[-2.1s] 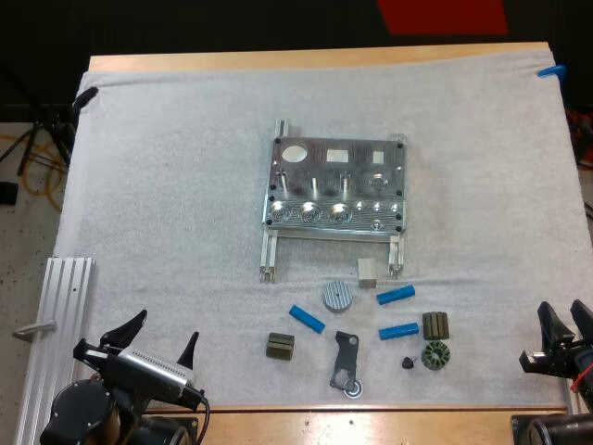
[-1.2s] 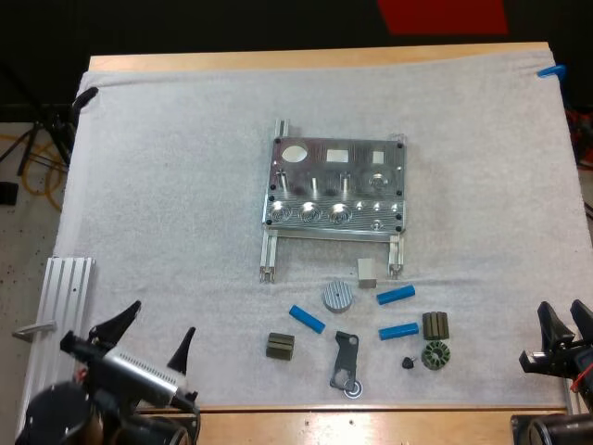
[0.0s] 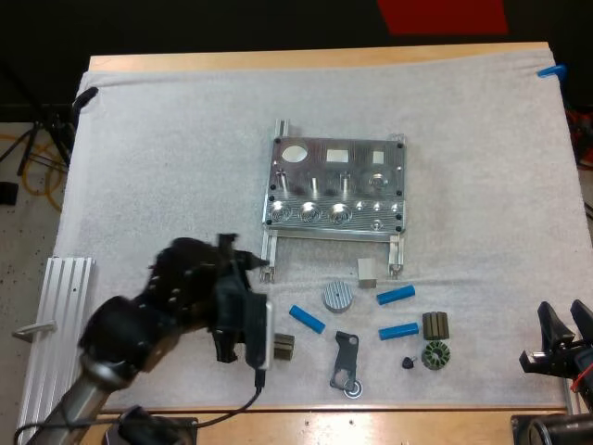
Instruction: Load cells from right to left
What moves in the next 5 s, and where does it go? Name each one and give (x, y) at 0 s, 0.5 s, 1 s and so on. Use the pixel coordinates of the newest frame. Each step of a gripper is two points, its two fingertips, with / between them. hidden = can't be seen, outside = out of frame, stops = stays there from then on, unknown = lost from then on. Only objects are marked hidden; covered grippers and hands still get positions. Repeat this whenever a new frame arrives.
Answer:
olive green ribbed stator: (280, 346) (280, 346) (280, 346) (280, 350) (276, 361) stops
robot's left gripper: (270, 257)/(276, 307) (317, 269)/(308, 315) (326, 268)/(316, 311) (316, 290)/(306, 331) (319, 290)/(309, 330) (318, 296)/(313, 323) (317, 304)/(315, 316) (318, 291)/(320, 304) (300, 308)/(303, 322) (300, 310)/(302, 324) (314, 296)/(316, 311)
robot's right gripper: (541, 311)/(576, 302) (541, 311)/(576, 302) (541, 311)/(576, 302) (541, 311)/(576, 302) (541, 311)/(576, 302) (541, 311)/(576, 302) (541, 311)/(576, 302) (530, 314)/(564, 303) (503, 325)/(531, 313) (467, 321)/(485, 307) (444, 287)/(462, 272)

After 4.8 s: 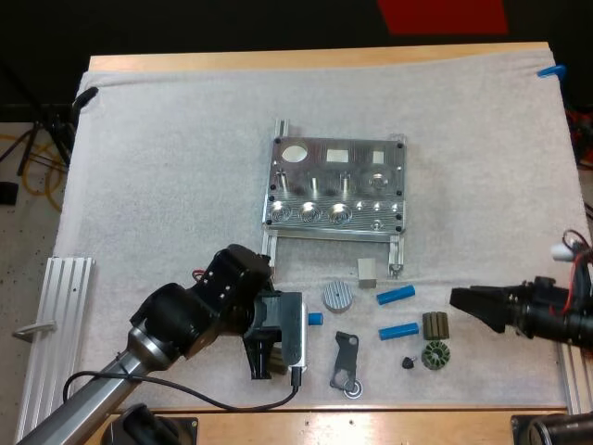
blue cylindrical battery cell: (303, 319) (315, 310) (328, 300) (328, 300) (330, 294) (331, 290) (331, 288) (331, 287) (331, 286) (356, 271) (387, 260)
robot's left gripper: (303, 306)/(305, 321) (326, 286)/(328, 301) (327, 287)/(330, 303) (328, 288)/(330, 303) (333, 279)/(335, 295) (336, 275)/(339, 290) (336, 275)/(339, 290) (335, 268)/(340, 297) (320, 256)/(333, 306) (277, 257)/(305, 299) (239, 245)/(279, 275)
robot's right gripper: (451, 300)/(470, 285) (405, 304)/(422, 286) (348, 309)/(365, 291) (339, 302)/(358, 286) (333, 297)/(351, 282) (333, 295)/(350, 282) (339, 290)/(345, 285) (338, 290)/(345, 284) (338, 290)/(345, 283) (358, 281)/(366, 271) (388, 263)/(398, 251)

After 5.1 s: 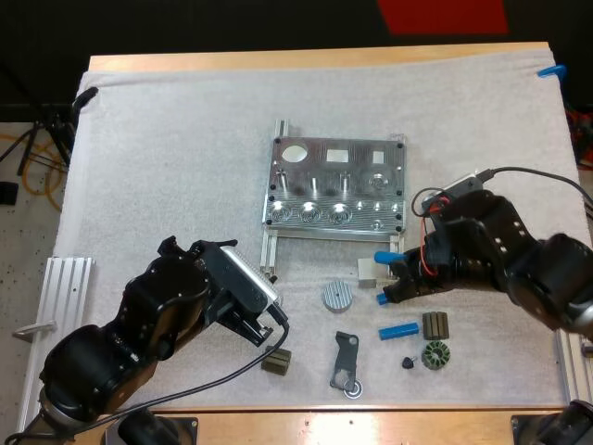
robot's left gripper: (239, 245)/(279, 274) (237, 246)/(278, 275) (220, 233)/(265, 257) (221, 228)/(266, 252) stops
robot's right gripper: (393, 264)/(403, 253) (396, 206)/(405, 194) (400, 204)/(409, 192) (401, 207)/(408, 195) (399, 197)/(405, 185) (396, 205)/(402, 193) (395, 205)/(401, 194) (394, 204)/(401, 189) (392, 203)/(404, 178) (390, 192)/(404, 166) (405, 187)/(421, 160)

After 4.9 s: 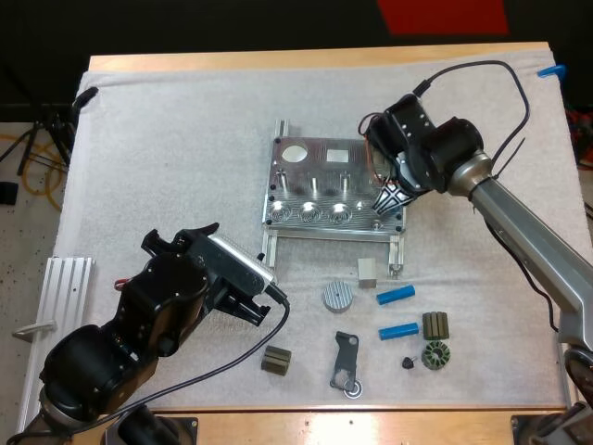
robot's right gripper: (401, 187)/(417, 160) (408, 185)/(425, 159) (413, 194)/(433, 170) (409, 195)/(428, 172) (410, 194)/(429, 171) (408, 210)/(427, 187) (399, 199)/(418, 177) (401, 195)/(420, 172) (401, 186)/(420, 163) (414, 193)/(433, 169) (405, 192)/(424, 170)

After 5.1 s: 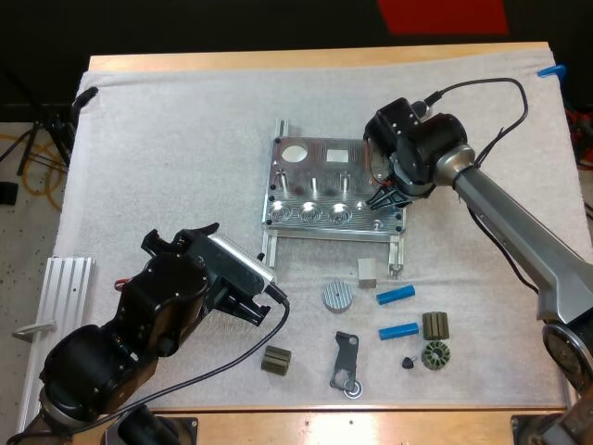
robot's left gripper: (221, 228)/(266, 251) (221, 228)/(266, 251) (221, 228)/(266, 251) (221, 228)/(266, 251) (221, 228)/(266, 251) (221, 228)/(266, 251) (221, 228)/(266, 251) (221, 228)/(266, 251) (221, 228)/(266, 251) (221, 227)/(266, 253) (240, 236)/(281, 267)
robot's right gripper: (403, 194)/(422, 171) (405, 186)/(424, 163) (376, 197)/(395, 175) (361, 223)/(379, 203) (364, 211)/(382, 191) (366, 208)/(384, 187) (371, 187)/(390, 165) (374, 199)/(393, 179) (374, 199)/(394, 179) (397, 209)/(419, 187) (432, 231)/(456, 207)

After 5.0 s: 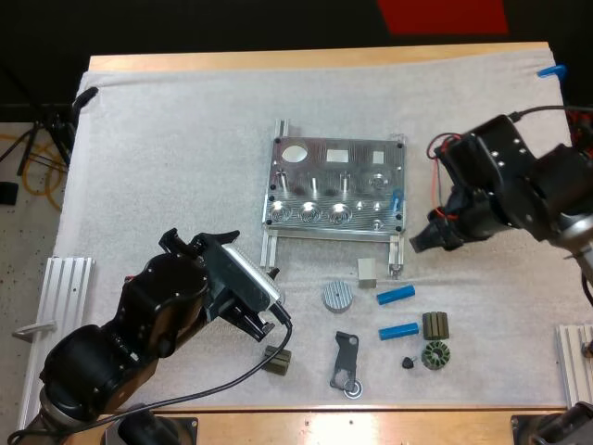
robot's left gripper: (240, 236)/(281, 267) (259, 244)/(295, 281) (269, 245)/(302, 285) (332, 263)/(347, 310) (391, 295)/(395, 341) (396, 307)/(400, 348) (402, 317)/(405, 358) (401, 316)/(404, 355) (405, 328)/(407, 340) (402, 327)/(403, 340) (395, 315)/(397, 329)
robot's right gripper: (432, 231)/(456, 207) (463, 263)/(488, 236) (489, 300)/(518, 276) (482, 312)/(508, 285) (482, 313)/(506, 284) (482, 313)/(506, 284) (480, 309)/(504, 280) (480, 309)/(504, 280) (480, 309)/(504, 280) (480, 309)/(504, 280) (474, 314)/(498, 286)

